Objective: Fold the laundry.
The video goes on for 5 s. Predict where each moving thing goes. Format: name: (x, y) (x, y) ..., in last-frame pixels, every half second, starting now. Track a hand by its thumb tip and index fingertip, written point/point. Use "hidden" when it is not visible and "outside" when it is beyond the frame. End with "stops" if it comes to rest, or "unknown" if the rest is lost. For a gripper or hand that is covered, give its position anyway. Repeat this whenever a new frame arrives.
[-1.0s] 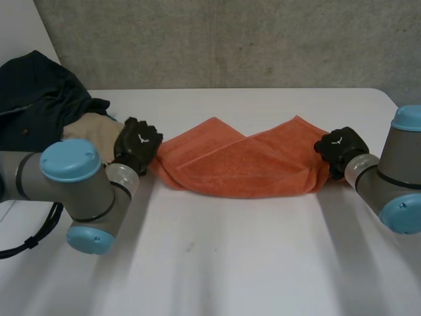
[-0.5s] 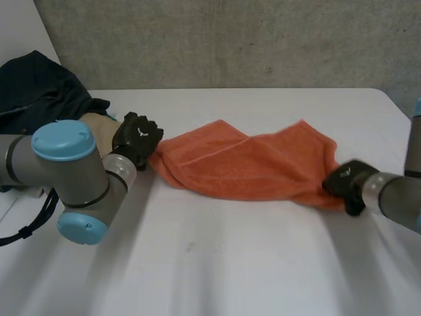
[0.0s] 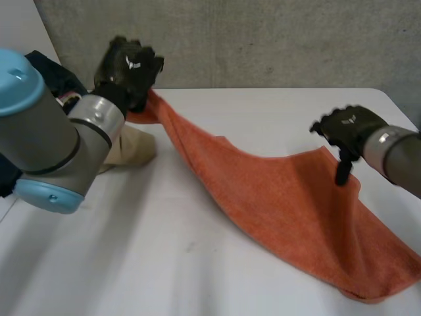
orange towel: (289, 203) (247, 184) (244, 172) (241, 159) (239, 146) (241, 148) (243, 150) (250, 157) (258, 165) (259, 126) (260, 124)
left robot hand: (145, 96)/(152, 86) (166, 53)/(177, 35) (158, 82)/(167, 68) (149, 111)/(157, 101) (140, 141)/(147, 134) (137, 140)/(143, 132) (133, 138)/(140, 130) (127, 151)/(135, 142) (120, 168)/(129, 157) (117, 88)/(125, 76) (127, 90)/(135, 79)
right robot hand: (340, 183)/(311, 130) (272, 159)/(262, 140) (292, 170)/(283, 146) (311, 181)/(305, 152) (331, 192)/(326, 158) (345, 183)/(341, 145) (359, 174)/(355, 133) (381, 178)/(375, 148) (405, 185)/(396, 169) (419, 110)/(411, 98) (419, 105)/(412, 92)

